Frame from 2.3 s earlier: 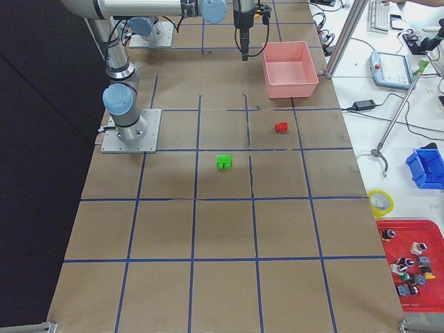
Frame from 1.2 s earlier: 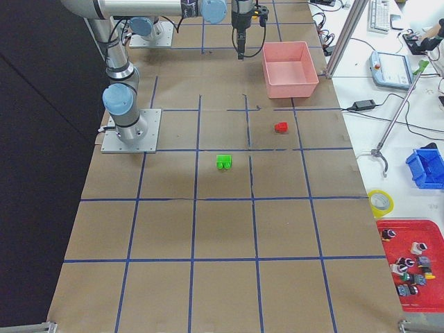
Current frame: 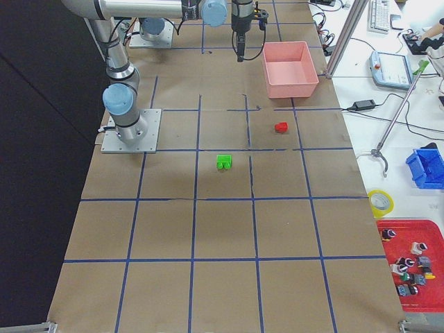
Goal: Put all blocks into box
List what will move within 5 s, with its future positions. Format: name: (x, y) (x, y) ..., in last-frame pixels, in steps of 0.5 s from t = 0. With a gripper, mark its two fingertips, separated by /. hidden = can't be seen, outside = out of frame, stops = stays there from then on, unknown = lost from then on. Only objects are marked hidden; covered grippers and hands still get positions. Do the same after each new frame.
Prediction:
robot's left gripper: outside outside outside outside outside/(227, 0) (219, 5)/(228, 9) (218, 9)/(226, 13) (216, 10)/(225, 15) (217, 12)/(224, 16) (220, 13)/(223, 15) (222, 13)/(223, 13)
robot's right gripper: (240, 50)/(240, 63) (238, 67)/(240, 81) (232, 97)/(233, 113) (228, 117)/(230, 134) (222, 132)/(222, 150) (224, 143)/(223, 160) (225, 152)/(224, 169) (224, 154)/(223, 170) (223, 155)/(222, 171) (221, 158)/(220, 172) (218, 164)/(218, 167)

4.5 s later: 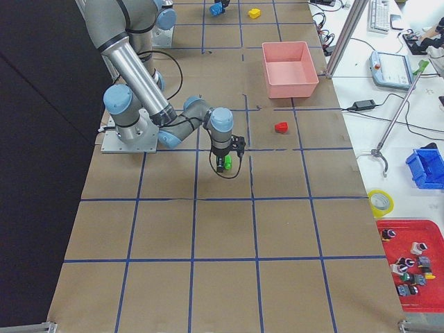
green block: (224, 162) (223, 160) (228, 155) (246, 140) (268, 113) (287, 84) (294, 68) (289, 68) stops
robot's left gripper: (220, 13)/(223, 15) (222, 13)/(223, 13) (224, 10)/(225, 10) outside outside outside (285, 16)/(286, 16) (287, 39)/(288, 40) (287, 39)/(290, 44) (287, 29)/(293, 35) (284, 2)/(292, 7)
robot's right gripper: (221, 158)/(220, 172) (218, 164)/(218, 167) (219, 159)/(219, 161) (236, 150)/(235, 152) (264, 120)/(265, 121) (283, 89)/(284, 91) (299, 62)/(299, 64) (296, 53)/(297, 61) (293, 48)/(295, 65) (294, 62)/(296, 79) (294, 86)/(301, 101)

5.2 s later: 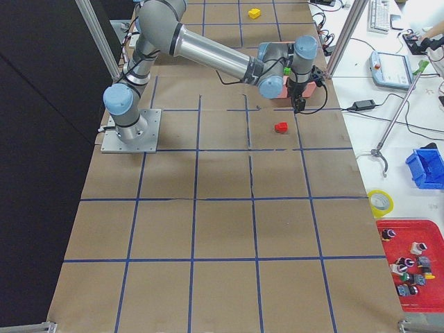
red block: (281, 128) (281, 128) (282, 127) (283, 126) (284, 124) (285, 103) (286, 79) (287, 57) (279, 72) (273, 81) (273, 81)
robot's left gripper: outside outside outside outside (251, 1)/(260, 7) (251, 10)/(260, 15) (249, 13)/(259, 18) (249, 14)/(257, 19) (250, 15)/(256, 18) (251, 15)/(256, 18) (253, 15)/(254, 16)
robot's right gripper: (290, 95)/(297, 110) (282, 112)/(288, 126) (279, 120)/(284, 134) (279, 125)/(281, 134) (282, 125)/(284, 130) (293, 107)/(295, 112) (291, 73)/(292, 78) (285, 55)/(284, 60) (284, 51)/(283, 58) (287, 49)/(284, 64) (275, 60)/(272, 74)

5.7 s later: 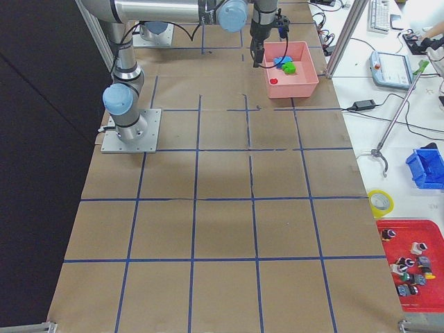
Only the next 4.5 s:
yellow block: hidden hidden (286, 8) (284, 27) (281, 45) (280, 55) stops
robot's left gripper: (260, 2)/(260, 3) outside (283, 14)/(283, 15) (283, 39)/(283, 40) (285, 42)/(288, 48) (289, 26)/(293, 34) (278, 0)/(283, 8) outside outside outside
robot's right gripper: (250, 51)/(252, 66) (239, 47)/(240, 61) stops

